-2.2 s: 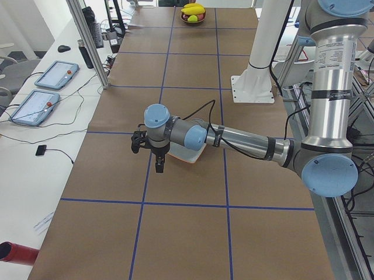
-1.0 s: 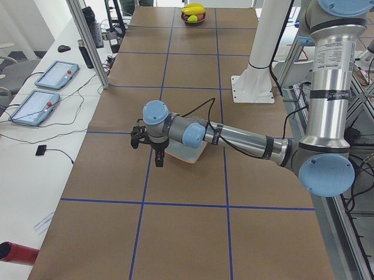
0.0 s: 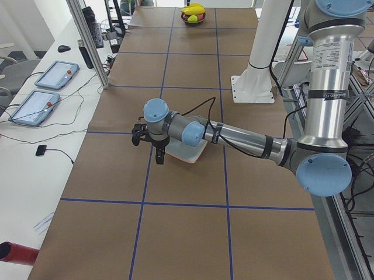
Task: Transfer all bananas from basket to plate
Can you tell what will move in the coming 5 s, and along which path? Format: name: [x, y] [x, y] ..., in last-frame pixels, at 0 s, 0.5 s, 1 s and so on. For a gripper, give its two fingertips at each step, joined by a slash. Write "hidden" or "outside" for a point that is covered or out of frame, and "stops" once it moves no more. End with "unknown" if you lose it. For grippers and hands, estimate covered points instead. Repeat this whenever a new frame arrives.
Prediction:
robot's left gripper: [161, 162]/[164, 144] [163, 160]/[165, 143] [164, 153]/[166, 136] [165, 149]/[167, 132] [166, 148]/[168, 131] [166, 148]/[168, 131] [166, 146]/[168, 129] [166, 146]/[168, 129] [166, 145]/[168, 128] [166, 145]/[168, 128] [163, 143]/[165, 126]
robot's right gripper: [188, 6]/[188, 1] [194, 12]/[192, 6] [198, 12]/[196, 6] [199, 13]/[198, 6] [200, 12]/[199, 5] [199, 13]/[198, 6] [199, 15]/[198, 9] [200, 15]/[198, 10] [200, 15]/[199, 11] [200, 13]/[199, 9] [196, 12]/[195, 9]

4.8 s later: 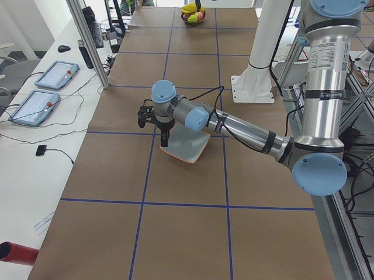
yellow banana: [193, 8] [187, 17] [180, 27] [173, 36] [174, 45] [175, 54] [176, 62] [176, 63] [176, 64] [176, 64] [177, 68]
robot's left gripper: [165, 145]/[167, 128] [156, 132]/[158, 115] [146, 113]/[148, 97] [144, 99]/[145, 83] [154, 85]/[154, 69] [162, 76]/[163, 60] [167, 73]/[167, 57] [169, 72]/[169, 57] [171, 71]/[171, 57] [172, 68]/[172, 61] [172, 66]/[172, 60]
robot's right gripper: [199, 11]/[197, 8] [188, 14]/[187, 11] [179, 25]/[178, 22] [180, 39]/[178, 37] [183, 51]/[181, 49] [183, 63]/[181, 60] [182, 66]/[180, 64] stops

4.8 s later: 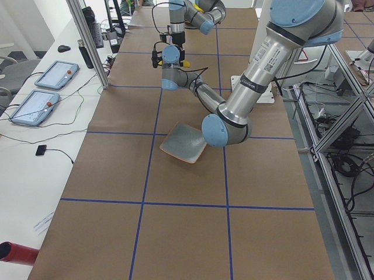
yellow banana: [176, 64] [178, 76] [180, 87] [179, 108] [178, 129] [179, 133] [180, 137] stops
robot's left gripper: [172, 67]/[172, 60] [172, 67]/[172, 61] [176, 86]/[175, 80] [174, 119]/[174, 112] [175, 133]/[175, 126] [177, 137]/[177, 131] [178, 139]/[178, 132] [178, 146]/[178, 130] [177, 146]/[176, 129] [166, 136]/[166, 119] [161, 130]/[160, 114]
robot's right gripper: [182, 67]/[180, 65] [186, 61]/[181, 57] [185, 50]/[181, 46] [182, 48]/[180, 44] [176, 41]/[176, 36] [173, 38]/[174, 33] [173, 38]/[174, 33] [172, 37]/[173, 32] [171, 33]/[172, 27] [172, 21]/[173, 15] [181, 11]/[182, 4]

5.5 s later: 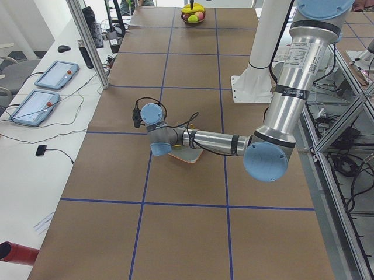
yellow banana: [192, 10] [192, 10] [192, 10] [192, 10] [192, 10] [189, 7] [186, 5] [181, 7] [173, 18] [172, 28] [171, 38]
robot's left gripper: [160, 129]/[160, 112] [160, 128]/[160, 111] [160, 127]/[160, 110] [161, 126]/[161, 109] [161, 124]/[161, 107] [162, 122]/[161, 105] [162, 122]/[161, 105] [160, 120]/[159, 104] [153, 108]/[152, 92] [155, 91]/[154, 76] [165, 76]/[167, 61]
robot's right gripper: [191, 9]/[192, 1] [194, 11]/[194, 3] [195, 12]/[195, 5] [195, 11]/[195, 7] [193, 11]/[193, 7] [193, 7]/[192, 3] [190, 3]/outside [180, 7]/[180, 4] [171, 19]/[172, 16] [170, 33]/[171, 32] [170, 38]/[171, 37]

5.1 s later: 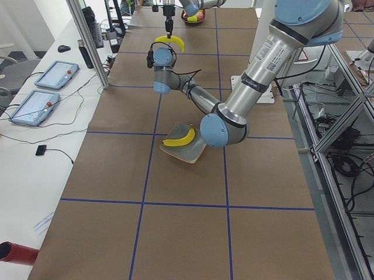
yellow banana: [171, 40] [172, 42] [173, 44] [175, 46] [177, 48] [179, 49] [180, 49] [182, 50] [182, 55] [178, 77] [175, 98]
robot's left gripper: [169, 73]/[171, 58] [179, 61]/[182, 46] [184, 57]/[188, 42] [185, 55]/[190, 41] [186, 53]/[190, 38] [185, 52]/[189, 39] [185, 51]/[189, 39] [187, 49]/[188, 43] [188, 52]/[189, 46] [189, 77]/[190, 71] [181, 97]/[181, 91]
robot's right gripper: [170, 39]/[171, 38] [171, 42]/[172, 41] [173, 43]/[174, 43] [174, 44]/[175, 44] [176, 46]/[178, 45] [178, 46]/[179, 45] [180, 47]/[181, 46] [180, 46]/[181, 46] [180, 42]/[182, 42] [175, 37]/[177, 37] [171, 37]/[174, 37]

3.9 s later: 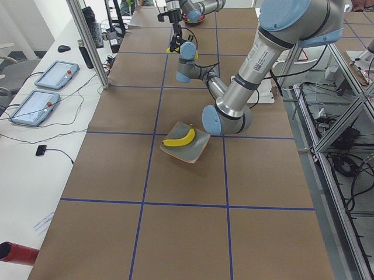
yellow banana: [182, 50] [179, 72] [176, 93] [177, 108] [182, 117] [184, 132] [186, 139] [186, 143] [186, 146] stops
robot's left gripper: [187, 50]/[189, 44] [190, 69]/[192, 63] [184, 93]/[184, 87] [182, 108]/[180, 102] [187, 121]/[185, 115] [189, 137]/[187, 131] [189, 142]/[188, 136] [192, 145]/[188, 133] [189, 138]/[186, 125] [181, 125]/[179, 111] [176, 111]/[174, 97]
robot's right gripper: [180, 43]/[182, 43] [177, 38]/[179, 38] [172, 37]/[174, 37] [170, 38]/[173, 37] [170, 39]/[173, 37] [169, 39]/[172, 37] [169, 39]/[172, 38] [170, 39]/[173, 37] [170, 38]/[173, 36] [168, 34]/[172, 33] [165, 26]/[169, 24]

